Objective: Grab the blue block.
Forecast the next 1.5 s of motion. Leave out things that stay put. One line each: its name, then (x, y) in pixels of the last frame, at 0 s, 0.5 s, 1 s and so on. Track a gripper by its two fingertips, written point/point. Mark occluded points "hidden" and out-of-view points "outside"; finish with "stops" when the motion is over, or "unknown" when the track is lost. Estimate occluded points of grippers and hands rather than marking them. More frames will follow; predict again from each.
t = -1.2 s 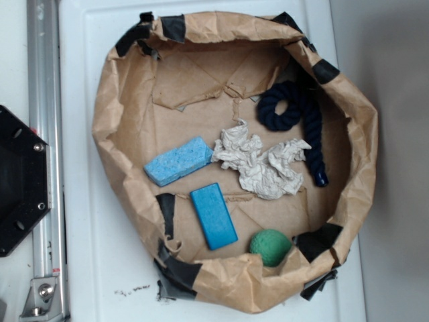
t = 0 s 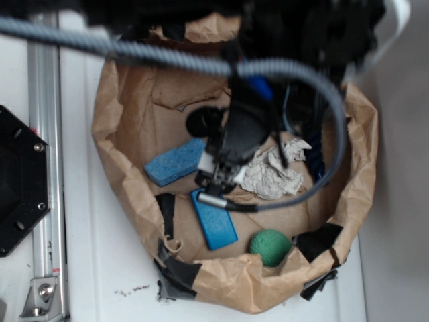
robot's right gripper: (245, 106)/(219, 181) (227, 175)/(178, 224) (249, 196)/(198, 236) (241, 223)/(190, 249)

